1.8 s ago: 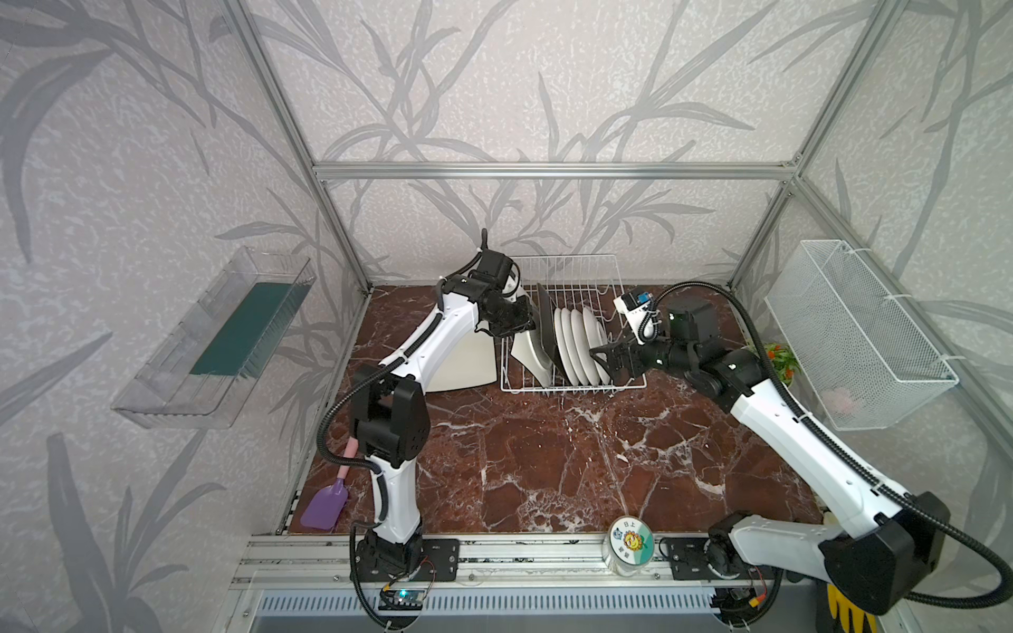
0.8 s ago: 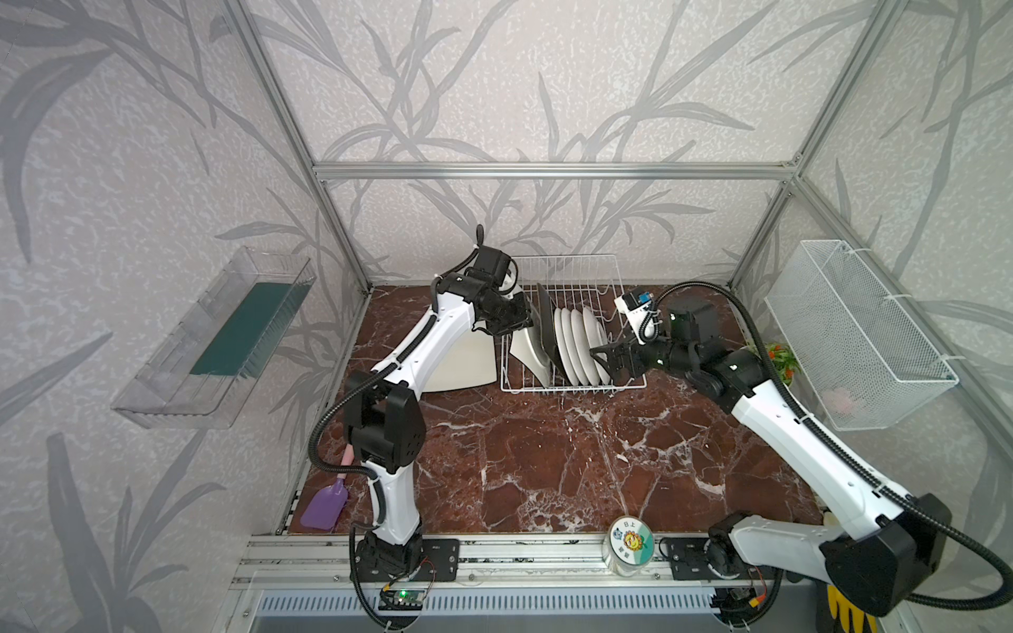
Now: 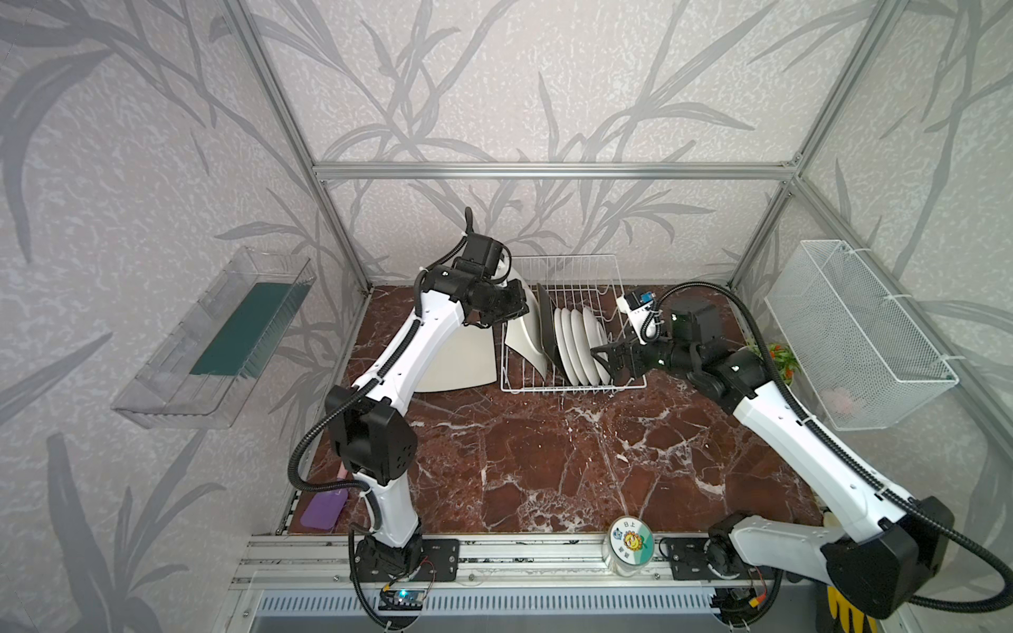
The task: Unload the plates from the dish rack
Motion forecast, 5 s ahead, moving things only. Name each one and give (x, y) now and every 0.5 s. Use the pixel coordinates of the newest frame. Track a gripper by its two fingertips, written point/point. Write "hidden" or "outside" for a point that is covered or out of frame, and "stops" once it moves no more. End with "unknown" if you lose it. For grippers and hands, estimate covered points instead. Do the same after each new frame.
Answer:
white square plate: (524, 326) (516, 320) (500, 291) (492, 294) (501, 296) (514, 299) (537, 308) stops
robot's left gripper: (524, 311)/(528, 309) (517, 306)/(522, 305) (503, 290)/(508, 290) (499, 296)/(504, 298) (500, 299)/(504, 303) (514, 304)/(517, 308) (526, 323)/(528, 328) (535, 325)/(536, 330) stops
robot's right gripper: (592, 352)/(623, 333) (592, 351)/(624, 333) (592, 351)/(624, 333) (596, 337)/(632, 326) (588, 321)/(621, 323) (596, 291)/(621, 307) (588, 277)/(606, 300) (574, 287)/(589, 308) (567, 293)/(577, 309) (565, 299)/(572, 310) (567, 306)/(569, 312)

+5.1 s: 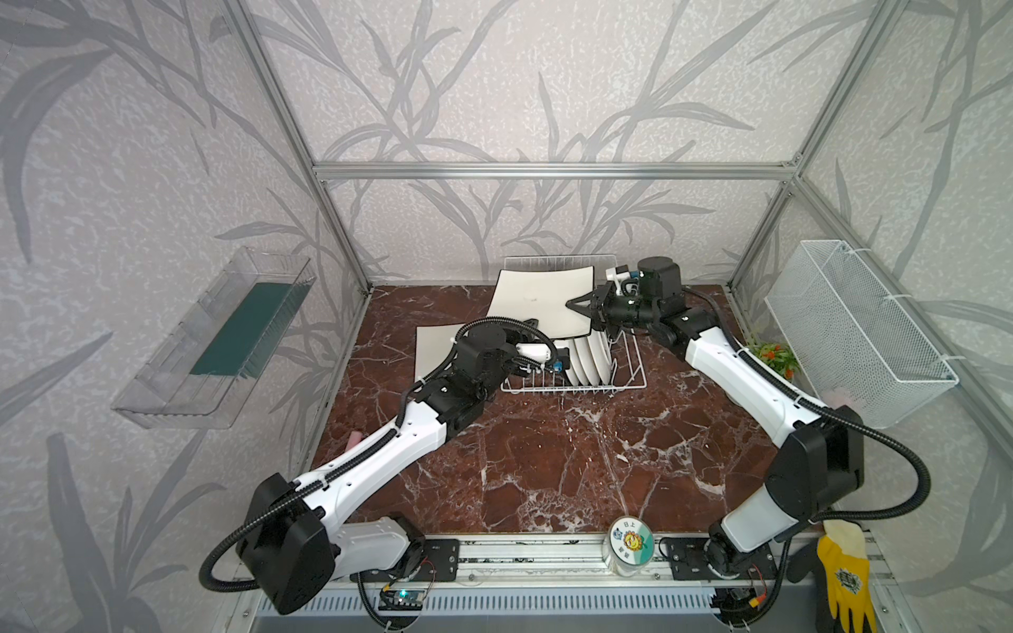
white square plate: (541, 304) (543, 300) (558, 292) (560, 291) (560, 296) (558, 296) (553, 299) stops
robot's left gripper: (535, 319)/(536, 329) (528, 294)/(540, 332) (494, 295)/(520, 331) (430, 276)/(477, 299) (466, 286)/(496, 290) (497, 304)/(517, 302) (523, 316)/(537, 315) (529, 308)/(536, 307) (529, 306)/(531, 305) stops
robot's right gripper: (566, 304)/(568, 309) (567, 302)/(568, 306) (586, 290)/(587, 295) (589, 291)/(590, 295) (588, 295)/(590, 298) (587, 292)/(588, 294) (580, 298)/(581, 299) stops

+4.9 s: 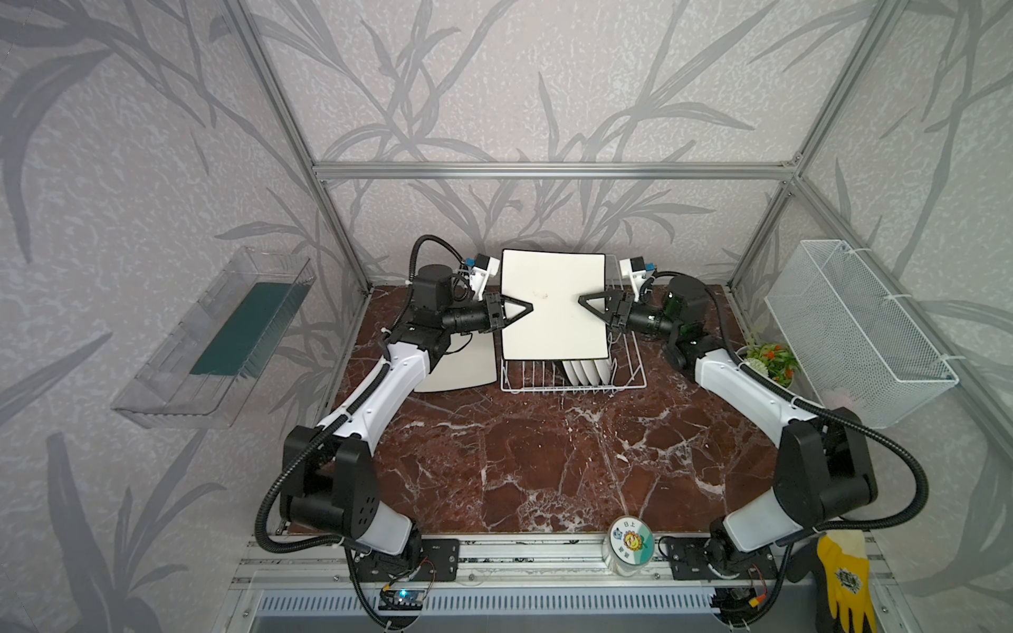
white square plate: (554, 305) (523, 288) (484, 278) (455, 296) (441, 324) (442, 333) (447, 337) stops
robot's left gripper: (527, 306)/(529, 305) (513, 298)/(515, 297) (459, 278)/(462, 277) (426, 307)/(430, 305) (416, 330)/(420, 328) (423, 336)/(427, 335) stops
robot's right gripper: (579, 299)/(583, 306) (582, 294)/(592, 305) (588, 304)/(602, 308) (580, 332)/(603, 318) (569, 349)/(593, 328) (565, 353)/(588, 333) stops

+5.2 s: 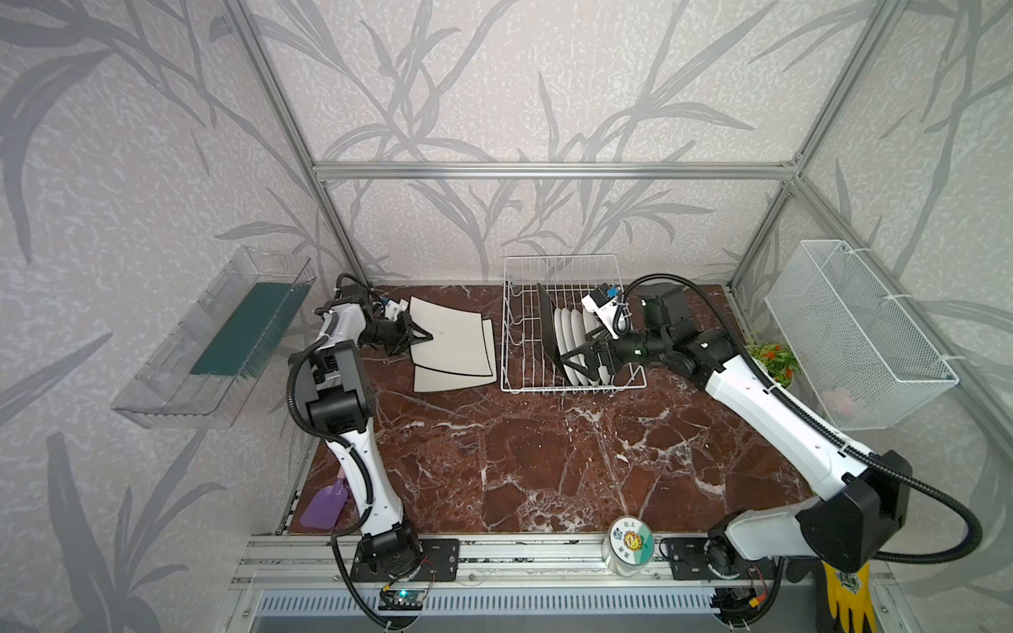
robot's left gripper: (429, 339)/(432, 337) (423, 355)/(430, 347) (419, 359)/(430, 348) (414, 360)/(427, 349) (408, 358)/(423, 344) (401, 339)/(424, 320) (428, 319)/(459, 309) (444, 309)/(478, 304) (487, 322)/(521, 321) (521, 318)/(544, 318) (534, 321)/(549, 321)
robot's right gripper: (561, 360)/(584, 339) (562, 359)/(585, 339) (561, 360)/(584, 339) (561, 360)/(584, 339) (562, 359)/(586, 339) (564, 355)/(590, 335) (574, 346)/(605, 329) (598, 351)/(636, 334) stops

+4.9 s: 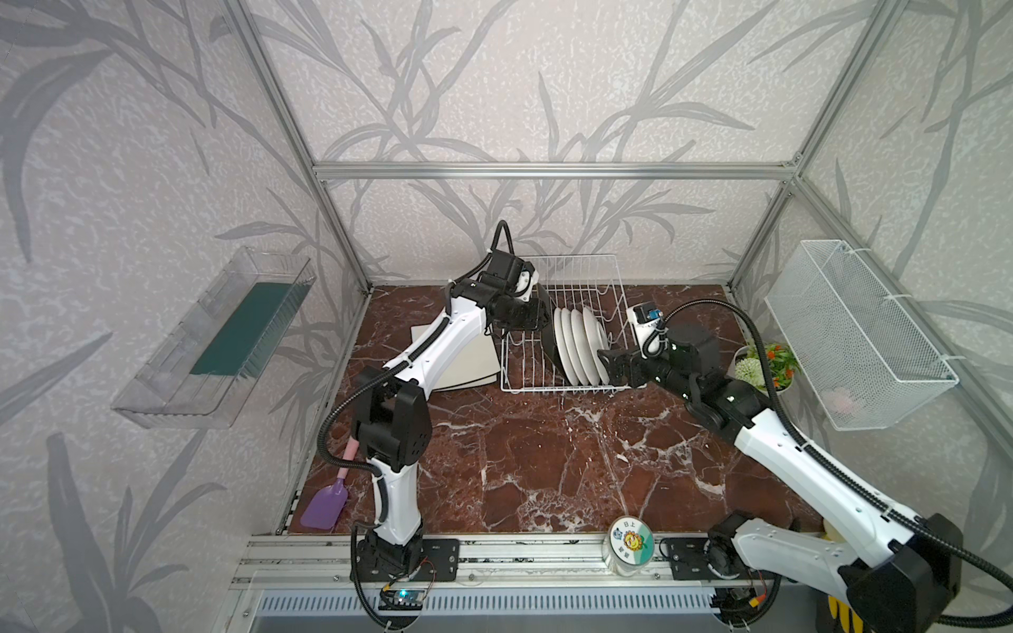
black square plate: (549, 331) (549, 331) (551, 331) (551, 328) (551, 328) (551, 328) (550, 325) (548, 319) (546, 313) (541, 309) (533, 300)
robot's left gripper: (532, 322)/(548, 322) (541, 322)/(551, 321) (549, 323)/(554, 322) (551, 323)/(554, 322) (553, 322)/(555, 321) (553, 322)/(555, 321) (552, 319)/(554, 318) (548, 313)/(550, 312) (546, 307)/(548, 307) (539, 300)/(540, 300) (536, 298)/(538, 298)

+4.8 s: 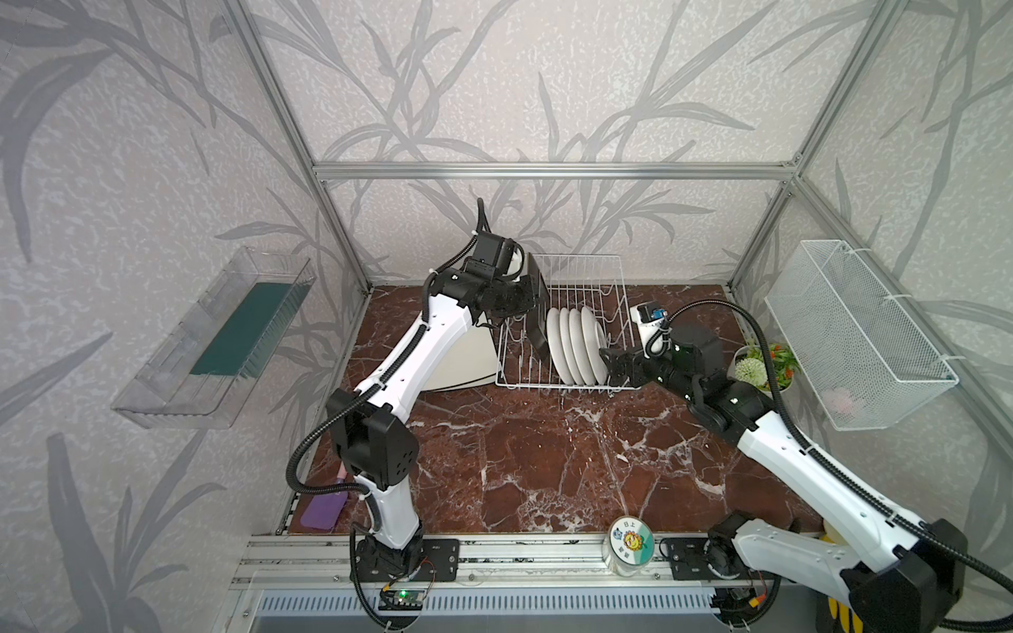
black square plate: (537, 307) (529, 290) (514, 286) (518, 299) (533, 305) (547, 311) (553, 316) (554, 318) (554, 315) (572, 315) (584, 315)
robot's left gripper: (537, 300)/(539, 300) (531, 288)/(533, 288) (519, 291)/(522, 291) (519, 302)/(521, 303) (532, 317)/(533, 319) (541, 332)/(541, 335) (546, 338)/(547, 341) (546, 340)/(546, 342) (545, 321)/(548, 345) (528, 306)/(547, 346) (464, 284)/(506, 309)
robot's right gripper: (601, 351)/(639, 336) (600, 350)/(638, 336) (608, 332)/(644, 330) (619, 312)/(639, 333) (612, 291)/(624, 318) (595, 292)/(610, 314) (583, 305)/(595, 318) (580, 315)/(584, 319) (581, 311)/(583, 314) (603, 313)/(604, 315) (616, 313)/(617, 316)

